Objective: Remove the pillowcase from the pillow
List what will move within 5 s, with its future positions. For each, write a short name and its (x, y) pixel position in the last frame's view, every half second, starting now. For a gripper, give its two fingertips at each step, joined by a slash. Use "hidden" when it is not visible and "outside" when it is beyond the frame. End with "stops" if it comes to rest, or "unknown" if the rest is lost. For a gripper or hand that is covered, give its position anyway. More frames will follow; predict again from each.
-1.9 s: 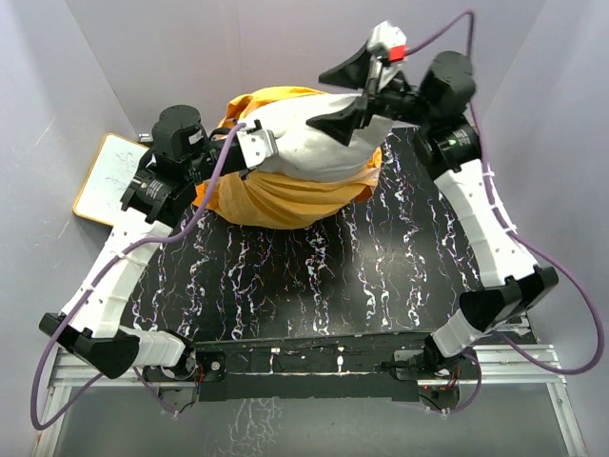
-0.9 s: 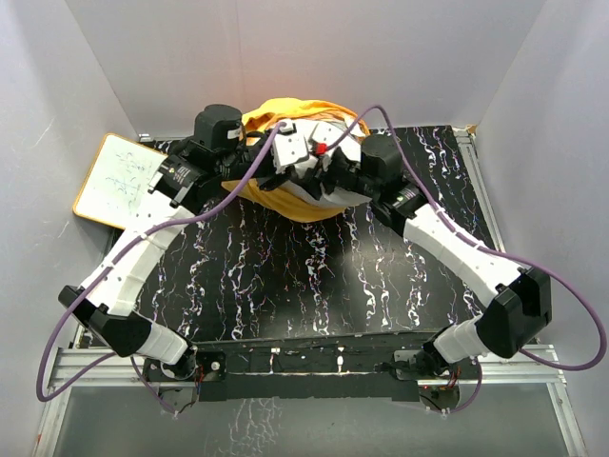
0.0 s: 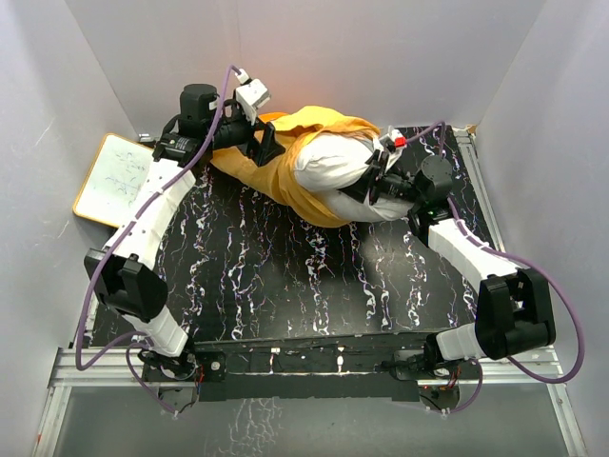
white pillow: (319, 169) (319, 172) (322, 173) (333, 167) (321, 172) (316, 174) (315, 176) (320, 173) (327, 171) (330, 177) (333, 169)
orange pillowcase: (290, 167) (285, 170) (284, 171) (293, 163) (281, 173) (275, 177) (272, 178) (265, 187) (266, 193) (269, 207) (271, 196)
robot's left gripper: (268, 127)/(287, 149) (273, 141)/(276, 145) (243, 153)/(244, 154) (210, 163)/(226, 180) (231, 122)/(249, 150) (238, 159)/(255, 182) (249, 160)/(250, 161) (234, 169)/(235, 170) (216, 178)/(217, 180) (201, 175)/(218, 200) (174, 158)/(200, 180)
robot's right gripper: (331, 184)/(332, 181) (330, 189)/(331, 185) (346, 177)/(347, 174) (369, 160)/(370, 158) (346, 169)/(345, 166) (341, 173)/(341, 170) (337, 176)/(336, 172) (362, 147)/(362, 144) (388, 135)/(388, 134) (397, 131)/(398, 131) (390, 139)/(391, 138)

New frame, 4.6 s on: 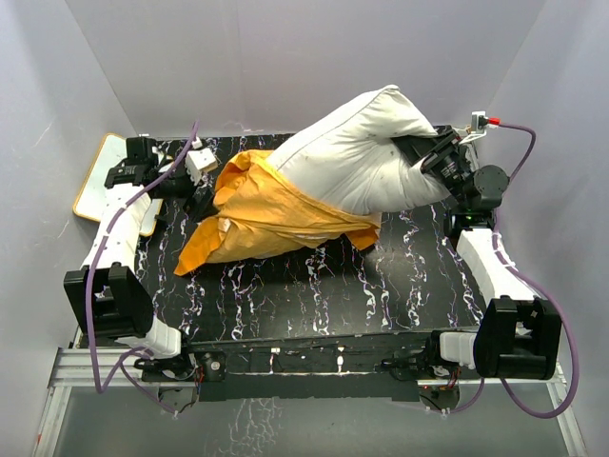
white pillow: (330, 179) (334, 165) (334, 160) (332, 162) (327, 164) (321, 167) (329, 159) (353, 138) (373, 130) (378, 133) (367, 149)
orange pillowcase: (270, 211) (271, 190) (272, 181) (273, 183) (272, 186) (270, 191) (273, 186) (279, 174) (281, 174) (292, 182) (324, 199)
robot's left gripper: (202, 185)/(217, 212) (166, 135)/(196, 154) (220, 153)/(239, 181) (175, 186)/(194, 208) (167, 177)/(187, 202) (185, 213)/(195, 238) (188, 215)/(189, 216) (164, 201)/(165, 202) (145, 211)/(146, 211) (128, 222)/(129, 223) (209, 197)/(224, 221)
robot's right gripper: (394, 134)/(396, 134) (392, 135)/(393, 135) (404, 127)/(405, 127) (400, 131)/(401, 130) (389, 133)/(389, 132) (382, 133)/(382, 132) (386, 127)/(386, 125) (437, 92)/(436, 92) (481, 73)/(481, 72) (510, 58)/(510, 56) (449, 74)/(449, 73)

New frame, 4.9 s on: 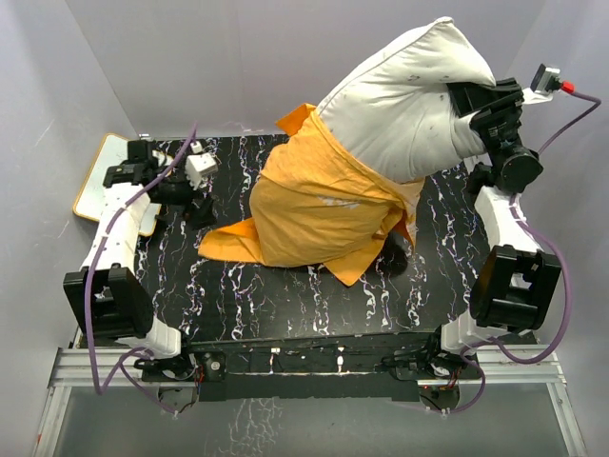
white pillow: (366, 150) (370, 144) (371, 143) (371, 130) (373, 123) (423, 120) (385, 122) (371, 122) (375, 118) stops
orange pillowcase: (324, 201) (322, 193) (316, 191) (303, 177) (288, 171) (356, 181) (326, 182) (305, 187) (310, 179) stops
robot's left gripper: (202, 197)/(217, 221) (230, 217)/(246, 234) (250, 215)/(261, 219) (233, 200)/(233, 200) (197, 180)/(198, 180) (144, 205)/(145, 206) (180, 184)/(204, 195) (218, 206)/(231, 227) (207, 194)/(221, 219) (240, 189)/(252, 208) (253, 206)/(255, 212)
robot's right gripper: (448, 72)/(448, 70) (453, 82)/(453, 81) (455, 85)/(455, 84) (460, 75)/(460, 74) (470, 71)/(469, 69) (552, 36)/(553, 32) (488, 31)/(487, 28) (488, 30)/(487, 27) (490, 29)/(490, 26) (492, 30)/(491, 28) (498, 33)/(496, 30)

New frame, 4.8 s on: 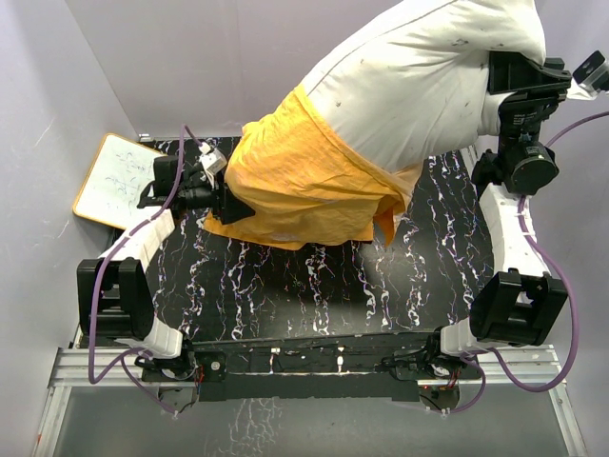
white pillow: (377, 118) (377, 116) (383, 111) (390, 104) (420, 74) (389, 113) (367, 147) (364, 176) (361, 197) stops
orange pillowcase: (310, 177) (310, 175) (292, 181) (270, 187) (239, 227) (240, 214) (243, 210) (228, 202) (218, 196) (216, 193) (213, 190)
robot's left gripper: (250, 199)/(256, 212) (252, 203)/(253, 204) (222, 194)/(223, 194) (191, 206)/(192, 206) (152, 232)/(153, 232) (201, 149)/(202, 150) (192, 141)/(222, 157) (188, 147)/(219, 163) (168, 144)/(201, 154) (158, 202)/(190, 202) (179, 235)/(208, 233)
robot's right gripper: (496, 32)/(495, 29) (496, 38)/(494, 34) (485, 33)/(484, 31) (525, 26)/(525, 24) outside (518, 4)/(519, 2) (439, 90)/(440, 92) (431, 166)/(448, 188) (517, 132)/(537, 167) (457, 203)/(480, 229) (441, 208)/(468, 227)

